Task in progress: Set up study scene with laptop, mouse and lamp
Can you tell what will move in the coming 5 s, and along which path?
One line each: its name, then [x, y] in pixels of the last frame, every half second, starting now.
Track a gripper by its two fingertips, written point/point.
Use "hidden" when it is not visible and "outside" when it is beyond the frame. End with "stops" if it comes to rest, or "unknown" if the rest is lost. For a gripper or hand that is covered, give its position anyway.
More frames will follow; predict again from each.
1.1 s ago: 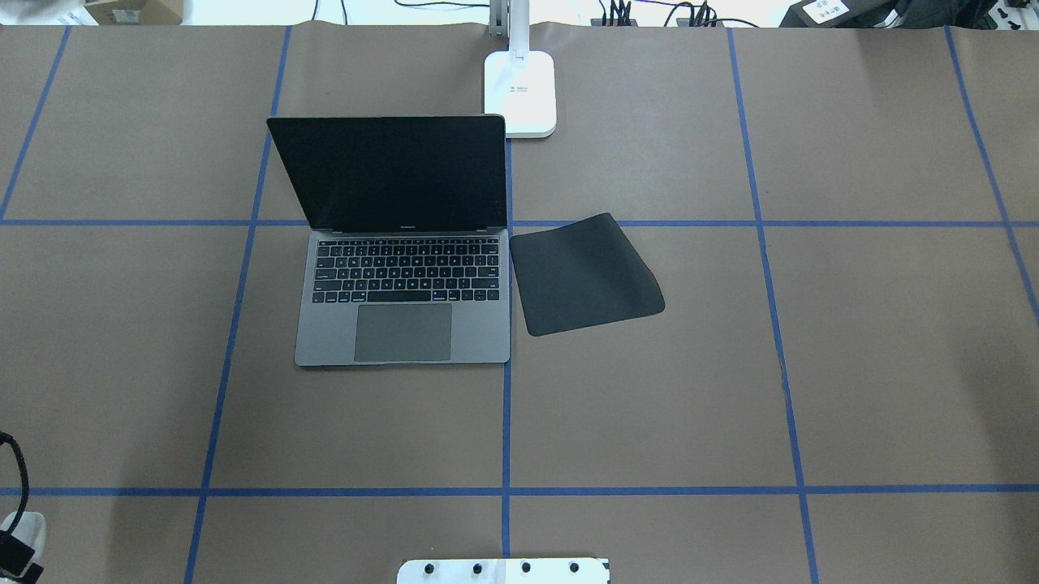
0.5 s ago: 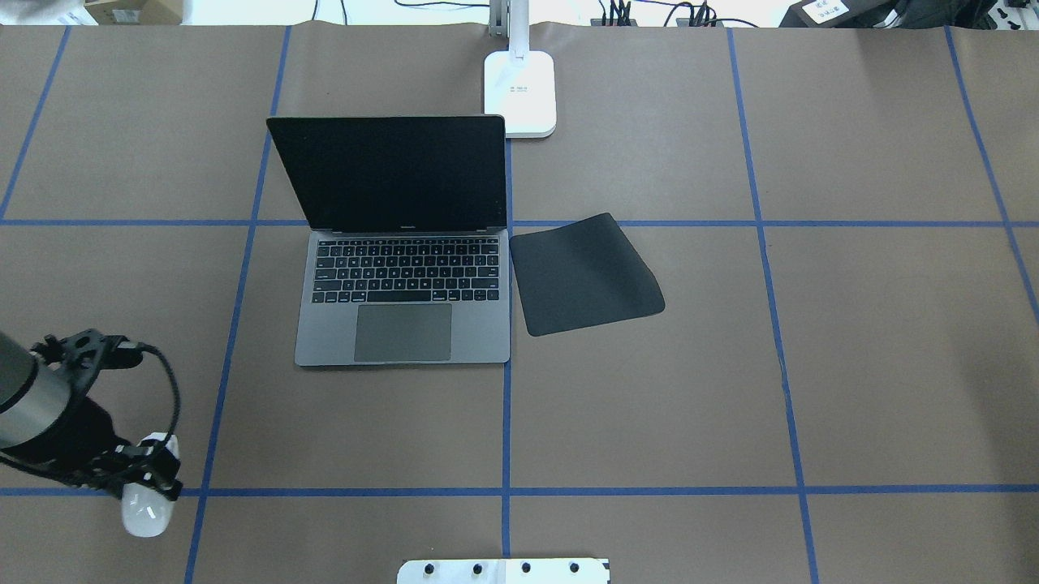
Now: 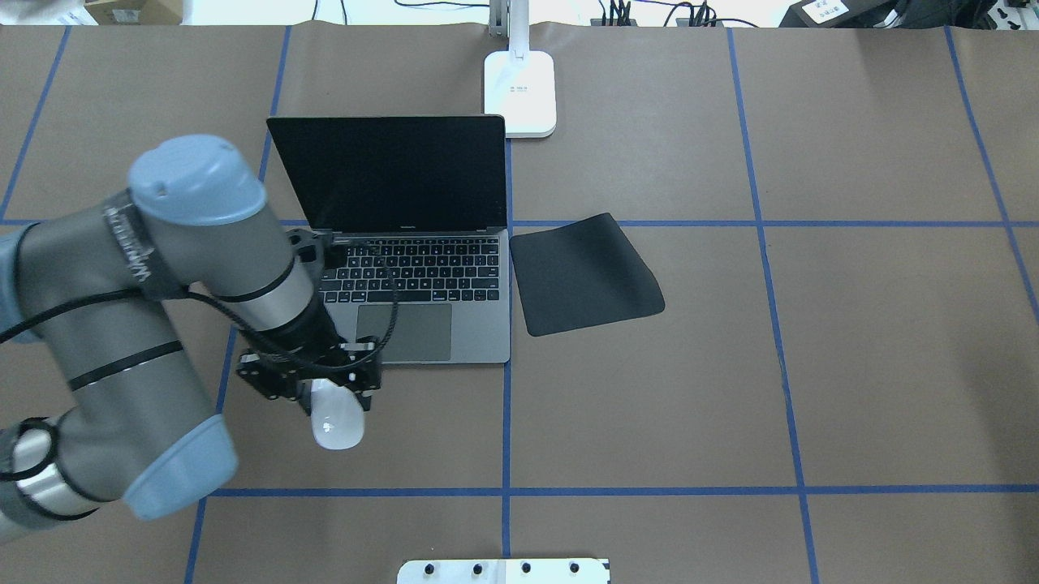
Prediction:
white computer mouse: [338, 406] [466, 342] [542, 294] [560, 280] stops
black robot gripper: [310, 404]/[365, 404] [439, 339]/[494, 337] [516, 293]/[568, 290] [534, 280]/[583, 275] [544, 276]/[593, 270] [538, 272]/[596, 266] [421, 267]/[483, 264] [242, 264]/[302, 266] [25, 242]/[81, 251] outside outside

